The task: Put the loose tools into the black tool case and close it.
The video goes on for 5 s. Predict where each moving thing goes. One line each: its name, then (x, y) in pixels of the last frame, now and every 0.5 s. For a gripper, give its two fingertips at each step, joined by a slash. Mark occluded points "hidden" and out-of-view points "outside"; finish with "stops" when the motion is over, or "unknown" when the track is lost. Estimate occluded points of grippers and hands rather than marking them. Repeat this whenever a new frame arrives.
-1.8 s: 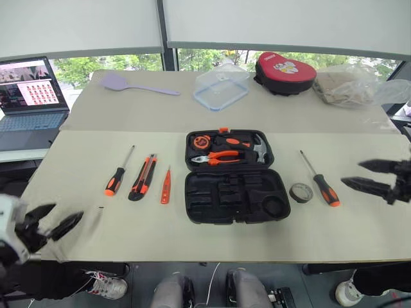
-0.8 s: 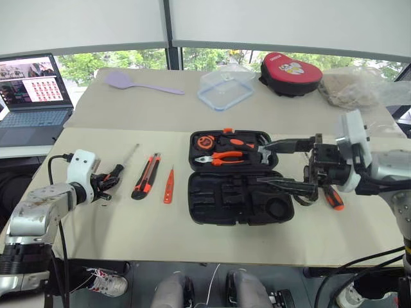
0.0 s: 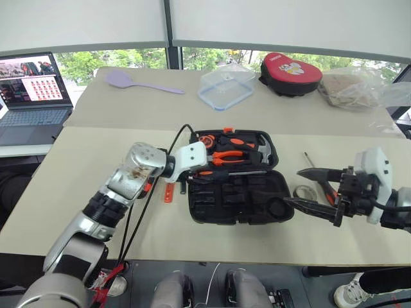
black and orange screwdriver: (324, 183) (325, 183) (325, 183) (325, 183) (325, 183) (324, 183) (322, 183) (300, 175) (259, 170) (247, 183) (246, 183)
roll of black tape: (305, 195) (306, 195) (306, 195) (306, 195) (306, 195) (312, 194) (311, 190) (294, 187) stops
left gripper: (215, 172)/(213, 181) (218, 177)/(215, 188) (225, 170)/(224, 176) (223, 167)/(224, 174) (218, 166)/(221, 179) (216, 163)/(216, 190) (212, 157)/(214, 184) (208, 161)/(209, 189) (201, 170)/(201, 198) (198, 168)/(198, 197) (197, 165)/(198, 194)
right gripper: (297, 173)/(283, 200) (299, 170)/(284, 196) (299, 169)/(283, 194) (330, 176)/(309, 193) (358, 186)/(331, 194) (344, 192)/(323, 196) (335, 193)/(324, 197) (316, 182)/(308, 188) (277, 169)/(276, 180) (258, 174)/(258, 186) (247, 170)/(245, 183)

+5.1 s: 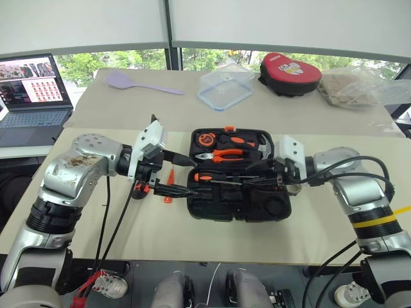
orange voltage tester pen: (170, 186) (170, 186) (167, 187) (172, 184) (170, 185) (171, 185) (165, 171) (209, 186) (220, 190) (218, 184) (221, 185)
left gripper: (197, 165)/(198, 193) (198, 165)/(199, 193) (175, 163)/(183, 187) (107, 190)/(127, 205) (143, 185)/(155, 192) (170, 180)/(178, 185) (162, 168)/(171, 173) (205, 181)/(207, 190) (217, 184)/(217, 193) (215, 179)/(214, 188) (217, 180)/(217, 189)
right gripper: (245, 169)/(243, 182) (243, 178)/(242, 184) (246, 159)/(246, 167) (250, 152)/(246, 178) (247, 154)/(242, 186) (246, 155)/(237, 186) (255, 166)/(247, 194) (265, 173)/(254, 200) (268, 172)/(255, 198) (269, 170)/(255, 195) (269, 170)/(255, 194)

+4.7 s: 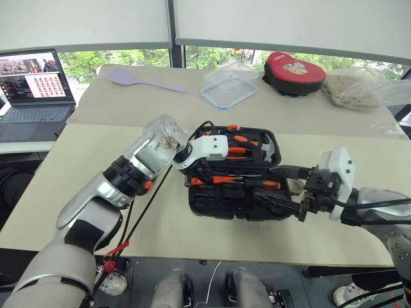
orange voltage tester pen: (216, 180) (224, 188) (220, 186) stops
orange and black utility knife: (150, 173) hidden (150, 173) hidden hidden (148, 174) (150, 172) (148, 170) (200, 160) (229, 202) (227, 202)
left gripper: (213, 176)/(212, 185) (220, 184)/(220, 192) (222, 184)/(220, 193) (227, 178)/(225, 182) (226, 183)/(222, 187) (156, 163)/(171, 181) (126, 171)/(144, 183) (141, 171)/(154, 178) (187, 159)/(192, 174) (211, 194)/(212, 208) (215, 197)/(220, 212)
right gripper: (269, 169)/(254, 194) (270, 170)/(255, 194) (270, 170)/(254, 193) (271, 168)/(256, 189) (272, 171)/(256, 192) (254, 165)/(243, 191) (246, 164)/(238, 191) (246, 166)/(236, 192) (266, 178)/(254, 203) (276, 185)/(263, 209) (277, 189)/(263, 214)

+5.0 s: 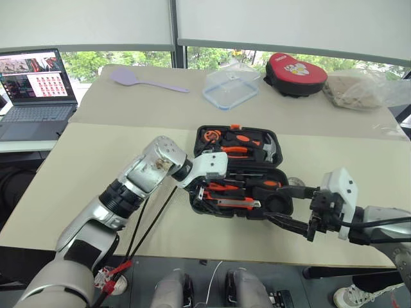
left gripper: (215, 197)/(220, 212) (224, 191)/(223, 197) (231, 201)/(229, 206) (229, 188)/(228, 193) (228, 189)/(227, 194) (228, 190)/(226, 195) (218, 173)/(214, 193) (204, 174)/(202, 208) (202, 177)/(200, 211) (204, 176)/(202, 210) (203, 173)/(201, 207)
right gripper: (277, 189)/(263, 214) (275, 188)/(262, 213) (273, 187)/(259, 212) (273, 191)/(259, 215) (274, 191)/(261, 215) (275, 191)/(262, 214) (299, 186)/(287, 210) (304, 183)/(298, 201) (289, 188)/(290, 197) (292, 187)/(291, 199) (297, 192)/(293, 196)

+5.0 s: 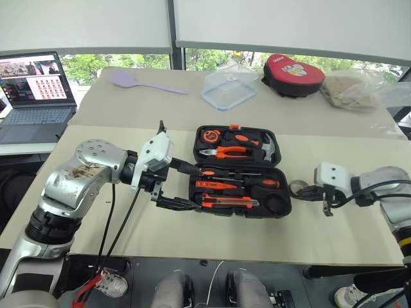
black and orange screwdriver: (229, 173) (230, 173) (230, 173) (230, 173) (231, 176) (235, 179) (232, 181) (227, 190) (226, 200) stops
black and orange screwdriver: (248, 182) (249, 182) (249, 182) (249, 182) (251, 184) (255, 186) (252, 189) (247, 200) (246, 212) (246, 210) (248, 213)
orange voltage tester pen: (220, 185) (221, 185) (221, 185) (221, 185) (223, 188) (228, 192) (224, 195) (217, 204) (214, 215) stops
orange and black utility knife: (227, 202) (229, 202) (229, 202) (228, 202) (231, 205) (237, 209) (233, 212) (226, 223) (222, 235) stops
roll of black tape: (299, 189) (281, 191) (277, 204) (278, 205) (282, 206) (288, 207) (284, 211) (279, 225) (277, 242) (277, 240) (279, 243)
black tool case: (240, 173) (241, 173) (241, 173) (241, 173) (243, 174) (247, 177) (244, 180) (240, 190) (238, 202) stops
left gripper: (203, 173)/(201, 207) (203, 178)/(200, 211) (200, 176)/(199, 207) (186, 167)/(189, 183) (192, 184)/(192, 186) (195, 196)/(195, 199) (190, 193)/(190, 196) (187, 200)/(187, 203) (177, 199)/(179, 203) (163, 161)/(173, 169) (194, 159)/(195, 163)
right gripper: (297, 192)/(293, 196) (280, 196)/(275, 203) (280, 195)/(278, 207) (295, 172)/(290, 182) (280, 188)/(280, 191) (283, 187)/(283, 190) (298, 181)/(298, 184) (289, 200)/(289, 204) (297, 207)/(294, 211) (318, 161)/(306, 169) (286, 160)/(284, 164)

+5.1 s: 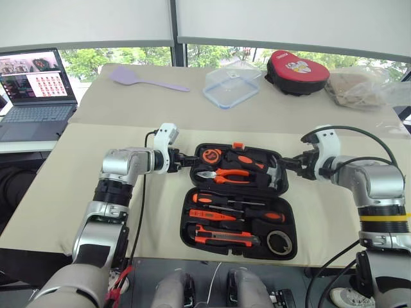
black and orange screwdriver: (227, 201) (229, 187) (232, 170) (229, 169) (220, 184) hidden hidden hidden hidden hidden hidden
black and orange screwdriver: (249, 214) (250, 198) (252, 178) (249, 177) (239, 194) hidden hidden hidden hidden hidden hidden
orange voltage tester pen: (216, 216) (219, 201) (224, 183) (221, 181) (209, 196) hidden hidden hidden hidden hidden hidden
orange and black utility knife: (223, 237) (227, 220) (232, 199) (229, 198) (215, 214) hidden hidden hidden hidden hidden hidden
roll of black tape: (279, 243) (280, 224) (281, 199) (278, 199) (266, 222) hidden hidden hidden hidden hidden hidden
black tool case: (239, 202) (241, 184) (244, 161) (242, 164) (234, 196) (236, 193) (240, 187) stops
left gripper: (200, 158)/(199, 162) (201, 145)/(200, 149) (200, 128)/(199, 131) (192, 136)/(194, 143) (171, 176)/(180, 190) (169, 185)/(180, 196) (184, 177)/(187, 183) (207, 169)/(207, 171) (246, 185)/(245, 188) (247, 184)/(246, 187) (250, 184)/(249, 186)
right gripper: (280, 160)/(280, 164) (283, 143)/(283, 147) (287, 121)/(287, 125) (291, 133)/(291, 138) (299, 185)/(297, 189) (293, 206)/(287, 212) (281, 201)/(279, 204) (280, 197)/(279, 199) (271, 210)/(271, 213) (262, 210)/(262, 213) (258, 209)/(258, 212)

